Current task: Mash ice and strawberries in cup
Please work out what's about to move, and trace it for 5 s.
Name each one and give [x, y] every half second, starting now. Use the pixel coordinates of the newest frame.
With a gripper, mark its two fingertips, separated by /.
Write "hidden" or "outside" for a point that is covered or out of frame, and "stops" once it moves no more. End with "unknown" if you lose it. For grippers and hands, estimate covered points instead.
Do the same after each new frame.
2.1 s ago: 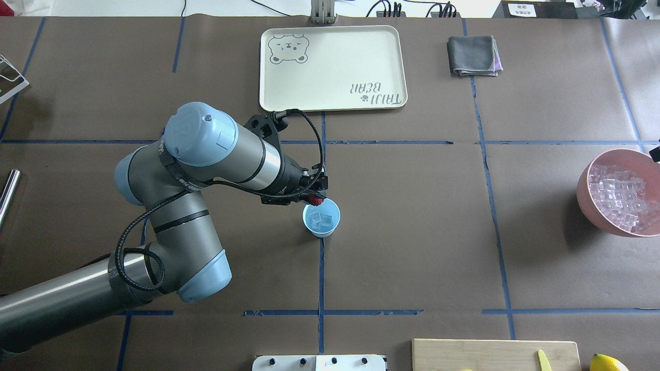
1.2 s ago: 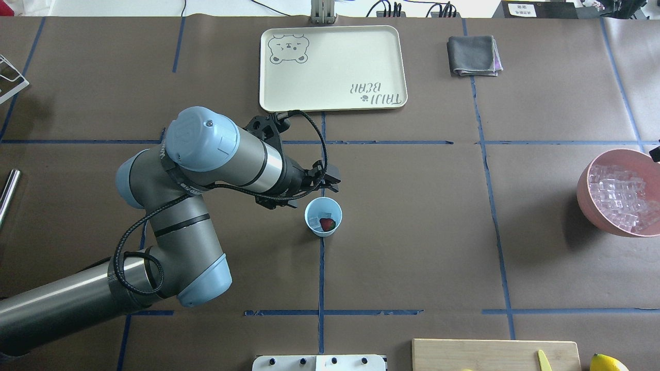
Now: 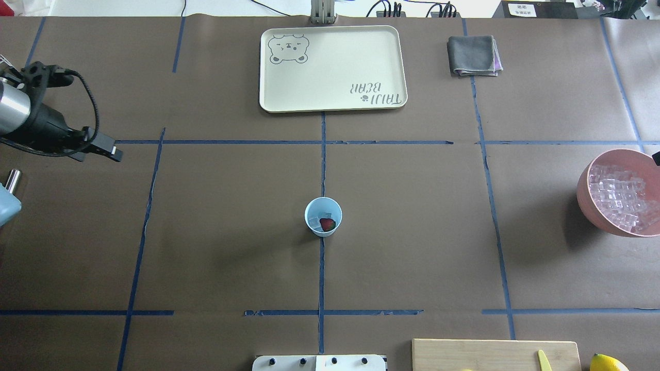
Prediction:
steel muddler with black tip: [4, 205] [4, 205] [4, 205] [4, 205] [4, 205] [4, 205] [4, 205] [6, 206] [50, 199] [134, 185] [216, 170]
robot's left gripper: [69, 154]/[103, 156] outside/[12, 149] outside/[6, 166] outside/[22, 183] outside/[26, 194] outside/[25, 199] outside/[23, 203] [3, 203]/[19, 203] [24, 184]/[35, 184] [88, 160]/[98, 163] [221, 155]/[230, 163]
robot's right gripper: [655, 161]/outside [653, 160]/outside [650, 159]/outside [649, 159]/outside [648, 159]/outside [646, 156]/outside stops

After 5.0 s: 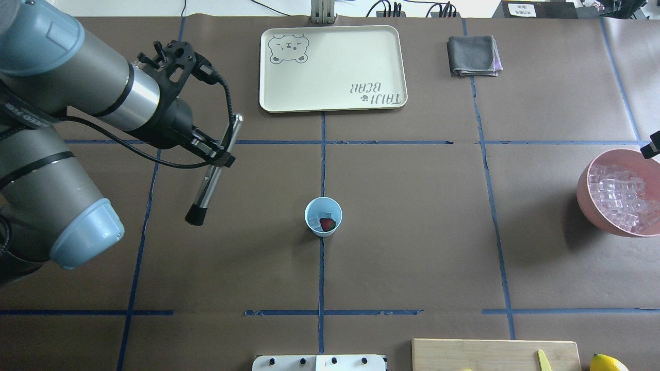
steel muddler with black tip: [214, 170] [262, 170] [309, 169] [330, 176] [328, 188] [328, 196] [329, 204] [330, 205] [337, 203] [342, 193] [306, 177]
robot's left gripper: [218, 156]/[228, 163] [303, 132]/[313, 142] [331, 145]/[340, 157] [335, 167]/[344, 179] [331, 174]/[340, 186] [330, 184]/[338, 196] [332, 195]/[340, 207] [332, 197]/[340, 209] [337, 195]/[346, 208] [346, 183]/[356, 197] [318, 163]/[329, 174]

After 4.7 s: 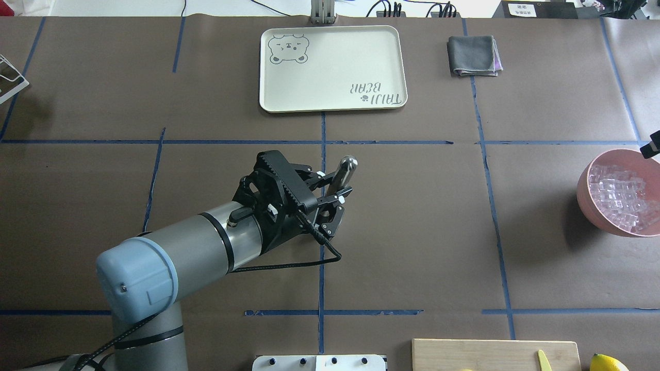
steel muddler with black tip: [339, 184] [282, 171] [207, 164] [119, 177] [57, 191] [18, 191] [13, 194] [14, 194] [16, 194] stops
robot's left gripper: [339, 177]/[349, 189] [295, 154]/[307, 165] [214, 146]/[227, 153] [110, 164]/[124, 167] [52, 180]/[67, 182] [16, 179]/[30, 180] [18, 182]/[30, 183] [20, 182]/[32, 182] [21, 183]/[33, 184] [19, 185]/[32, 185] [8, 183]/[39, 184]

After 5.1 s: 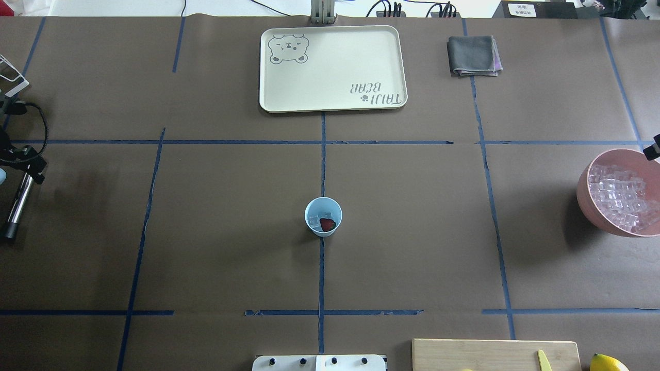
robot's left gripper: [4, 181]/[41, 183] outside/[25, 156] outside outside outside outside outside outside outside outside outside
robot's right gripper: [646, 156]/outside outside outside outside outside outside outside outside outside stops

